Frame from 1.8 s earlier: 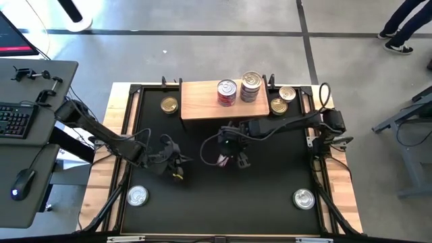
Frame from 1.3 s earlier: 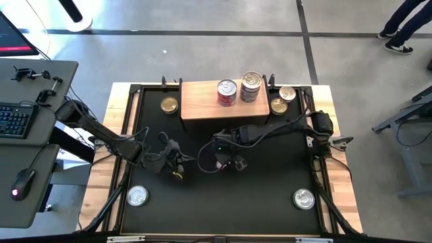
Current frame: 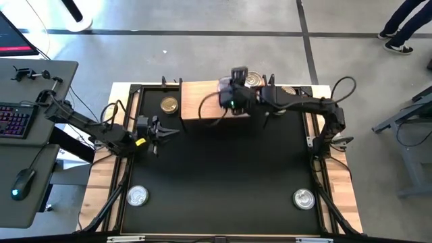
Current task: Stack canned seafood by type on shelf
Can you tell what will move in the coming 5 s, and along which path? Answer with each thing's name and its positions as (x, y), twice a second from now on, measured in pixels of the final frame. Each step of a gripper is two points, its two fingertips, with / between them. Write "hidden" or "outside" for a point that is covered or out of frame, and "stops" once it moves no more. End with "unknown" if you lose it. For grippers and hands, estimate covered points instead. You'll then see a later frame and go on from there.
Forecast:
left gripper: (180, 131)/(177, 132) (176, 133)/(174, 134) (177, 137)/(175, 139) (178, 140)/(176, 141) (179, 141)/(177, 142) (179, 141)/(177, 142) (179, 141)/(177, 142) (179, 141)/(177, 142) (178, 140)/(176, 142) stops
right gripper: (219, 90)/(236, 83) (219, 88)/(236, 82) (217, 88)/(235, 82) (217, 87)/(235, 82) (216, 88)/(234, 83) (216, 89)/(234, 84) (215, 89)/(235, 83) (214, 92)/(238, 82) (214, 95)/(241, 84) (217, 99)/(245, 89) (228, 117)/(256, 106)

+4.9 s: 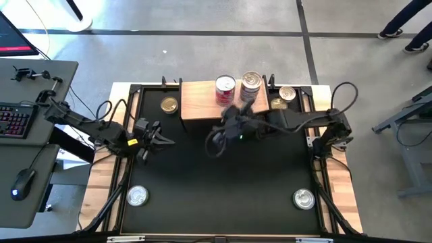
silver seafood can: (304, 199) (304, 199) (304, 199) (304, 199) (304, 200) (272, 197) (219, 178) (220, 172) stops
left gripper: (175, 142)/(173, 143) (179, 146)/(177, 148) (183, 151)/(181, 152) (187, 155)/(185, 157) (201, 173)/(199, 175) (209, 182)/(207, 185) (212, 181)/(211, 187) (211, 178)/(210, 184) (217, 172)/(215, 180) (217, 172)/(215, 182) (219, 169)/(217, 178)
right gripper: (225, 110)/(254, 100) (242, 143)/(266, 130) (260, 176)/(278, 160) (277, 209)/(290, 190) (272, 209)/(288, 190) (247, 206)/(259, 185) (211, 188)/(213, 169) (219, 186)/(221, 163) (221, 185)/(222, 163) (219, 184)/(219, 163) (218, 183)/(219, 162)

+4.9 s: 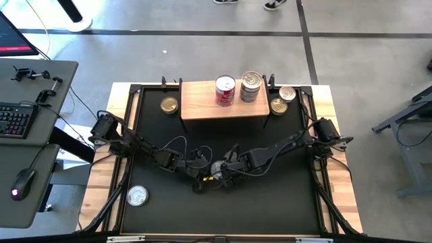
silver seafood can: (220, 171) (220, 170) (220, 169) (221, 169) (229, 170) (234, 170) (233, 171) (231, 172) (229, 173) (229, 169) (229, 164)
left gripper: (219, 169)/(217, 178) (221, 168)/(219, 178) (223, 167)/(221, 178) (225, 165)/(223, 177) (228, 165)/(226, 173) (230, 165)/(229, 171) (231, 166)/(230, 171) (230, 167)/(230, 174) (230, 168)/(230, 177) (218, 164)/(218, 172) (204, 159)/(203, 165)
right gripper: (218, 183)/(219, 162) (217, 182)/(218, 162) (217, 181)/(218, 162) (218, 180)/(219, 161) (225, 182)/(227, 162) (231, 182)/(232, 162) (232, 182)/(234, 162) (230, 183)/(231, 163) (227, 183)/(228, 164) (226, 179)/(227, 160) (225, 174)/(226, 155)

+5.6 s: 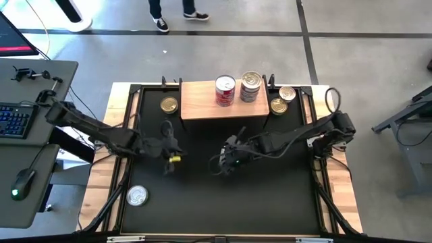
silver seafood can: (229, 157) (225, 158) (221, 160) (214, 153) (205, 144) (207, 117) (206, 105) (198, 107) stops
left gripper: (188, 153)/(186, 157) (185, 149)/(183, 152) (183, 146)/(181, 147) (178, 133)/(176, 134) (173, 117)/(171, 119) (169, 119)/(167, 121) (169, 120)/(167, 122) (169, 122)/(167, 124) (169, 120)/(167, 122) (169, 118)/(167, 120) (169, 117)/(167, 118)
right gripper: (225, 168)/(225, 149) (224, 169)/(223, 150) (222, 170)/(221, 150) (208, 165)/(210, 146) (191, 159)/(197, 140) (207, 128)/(211, 111) (204, 115)/(211, 99) (194, 117)/(203, 99) (192, 117)/(205, 101) (189, 118)/(207, 104) (187, 118)/(209, 106)

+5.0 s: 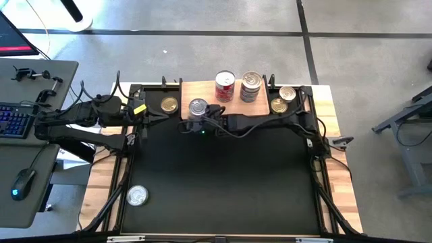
silver seafood can: (198, 108) (198, 104) (197, 100) stops
silver seafood can: (138, 196) (138, 196) (138, 196) (138, 196) (140, 196) (147, 198) (163, 197) (202, 186) (211, 184) (212, 184) (217, 184)
left gripper: (169, 117)/(167, 118) (169, 127)/(167, 130) (168, 137)/(166, 141) (158, 160)/(158, 168) (147, 187)/(150, 199) (153, 189)/(156, 202) (167, 187)/(170, 202) (202, 176)/(207, 189) (210, 177)/(213, 191) (206, 183)/(205, 205) (211, 181)/(213, 202)
right gripper: (187, 118)/(209, 106) (194, 127)/(211, 115) (202, 135)/(214, 123) (229, 158)/(237, 143) (264, 182)/(267, 166) (265, 179)/(263, 168) (265, 177)/(260, 169) (258, 186)/(255, 176) (237, 197)/(237, 181) (222, 196)/(222, 177) (217, 195)/(217, 175)

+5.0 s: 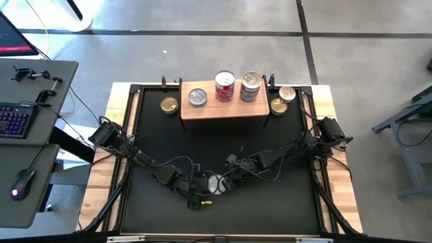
silver seafood can: (217, 184) (216, 185) (215, 185) (216, 186) hidden hidden hidden hidden (231, 189) stops
left gripper: (211, 181)/(213, 202) (211, 182)/(212, 202) (212, 179)/(214, 201) (214, 179)/(216, 200) (217, 178)/(220, 198) (221, 178)/(223, 195) (222, 179)/(224, 194) (224, 182)/(225, 192) (225, 185)/(225, 191) stops
right gripper: (217, 195)/(217, 175) (220, 196)/(218, 176) (217, 196)/(217, 176) (213, 196)/(214, 177) (211, 195)/(211, 176) (212, 193)/(211, 175) (218, 195)/(218, 176) (228, 200)/(229, 179) (235, 204)/(236, 181) (232, 203)/(233, 181) (229, 202)/(231, 181)

